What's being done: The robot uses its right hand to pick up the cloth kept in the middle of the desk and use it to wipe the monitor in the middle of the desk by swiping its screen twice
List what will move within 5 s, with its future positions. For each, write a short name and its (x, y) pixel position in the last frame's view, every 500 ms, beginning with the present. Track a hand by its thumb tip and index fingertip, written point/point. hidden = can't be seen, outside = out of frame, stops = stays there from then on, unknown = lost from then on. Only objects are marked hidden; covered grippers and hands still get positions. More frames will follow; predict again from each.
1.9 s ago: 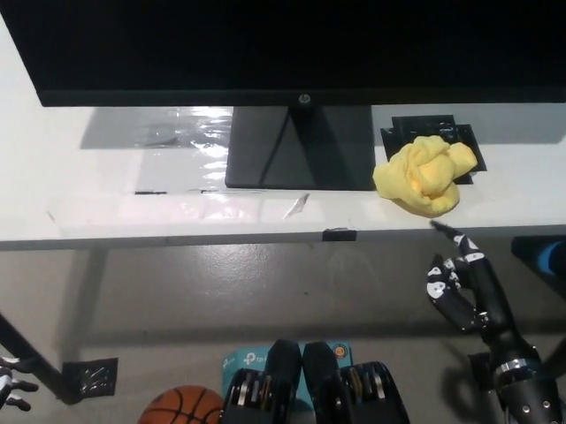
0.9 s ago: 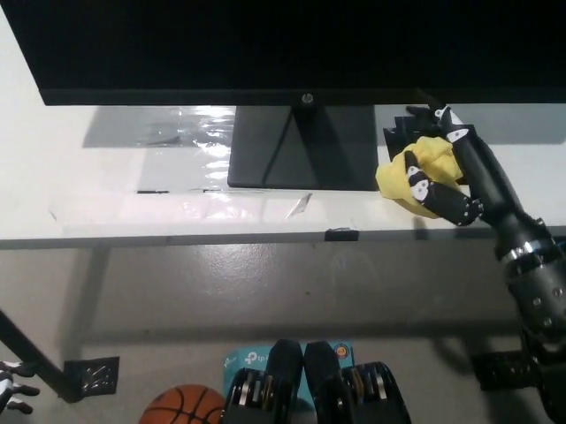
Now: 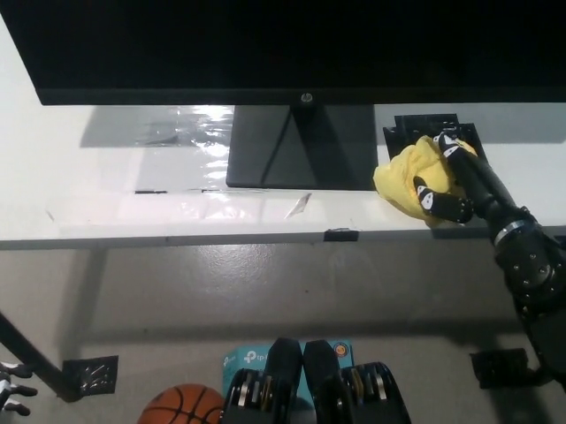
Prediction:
yellow cloth: (421, 177) (418, 189) (419, 206) (411, 198) (495, 124) (560, 74) (493, 42) (462, 29) (329, 49) (203, 47) (223, 48)
black computer monitor: (296, 67) (296, 67) (296, 67) (296, 67) (296, 67) (296, 67) (296, 67) (274, 68) (274, 67) (281, 66) (281, 66)
left hand: (5, 375)/(32, 371) (3, 363)/(28, 357) (2, 366)/(29, 360) (3, 377)/(32, 373) (5, 387)/(37, 381) (4, 394)/(34, 385) (3, 393)/(32, 384) (3, 398)/(33, 390) (8, 396)/(38, 388) (12, 401)/(41, 389) (13, 403)/(42, 395)
right hand: (417, 178)/(433, 139) (401, 201)/(408, 162) (416, 195)/(414, 172) (412, 184)/(417, 162) (486, 119)/(530, 98) outside (499, 11)/(518, 0) (470, 6)/(488, 0) (336, 39)/(351, 2) (227, 6)/(245, 0) (247, 3)/(264, 0)

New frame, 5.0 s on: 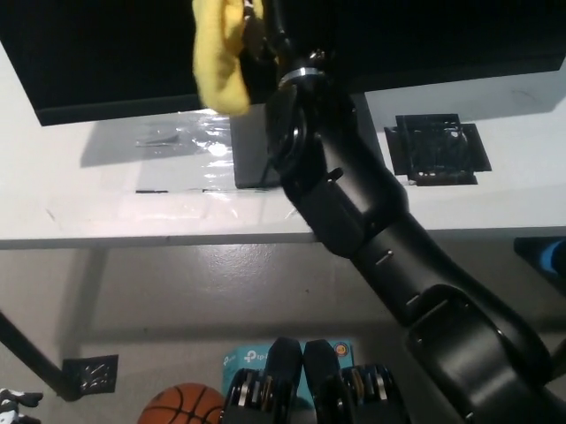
yellow cloth: (225, 49) (317, 60) (406, 81) (438, 81) (430, 63) (404, 51) (335, 47) (220, 48) (189, 51) (327, 117) (415, 165)
black computer monitor: (281, 66) (281, 66) (281, 66) (281, 66) (281, 66) (268, 68) (258, 69) (269, 67) (281, 66) (274, 67) (272, 67)
left hand: (13, 403)/(42, 396) (9, 405)/(39, 398) (5, 413)/(36, 404) (5, 417)/(37, 407) (7, 417)/(38, 408) (10, 415)/(40, 405) (16, 413)/(42, 403) (20, 416)/(46, 405) (22, 417)/(51, 406) (22, 417)/(51, 406) (13, 419)/(43, 409)
right hand: (249, 4)/(265, 0) (333, 28)/(350, 2) (424, 56)/(438, 26) (458, 56)/(474, 29) (448, 35)/(464, 7) (421, 19)/(437, 0) (352, 11)/(369, 0) (240, 5)/(258, 0) (214, 4)/(233, 0) (344, 84)/(359, 61) (434, 144)/(444, 114)

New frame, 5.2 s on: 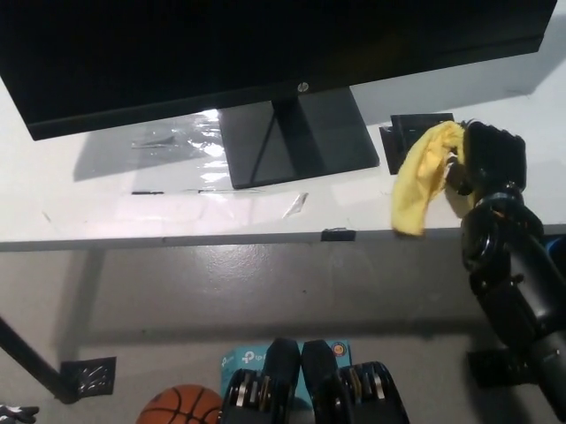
yellow cloth: (431, 171) (417, 157) (423, 171) (432, 171) (442, 177) stops
left hand: (9, 420)/(39, 410) (8, 420)/(39, 409) (9, 422)/(41, 412) (8, 422)/(40, 413) (8, 420)/(39, 411) (11, 414)/(43, 406) (12, 401)/(43, 395) (12, 397)/(43, 390) (13, 394)/(44, 388) (13, 390)/(44, 385) (13, 387)/(42, 382)
right hand: (453, 153)/(462, 125) (436, 140)/(443, 109) (404, 196)/(429, 139) (418, 189)/(437, 128) (439, 246)/(446, 177) (427, 287)/(407, 284) (420, 295)/(399, 293) (413, 274)/(395, 264) (384, 331)/(385, 272) (386, 320)/(383, 273) (389, 314)/(386, 269)

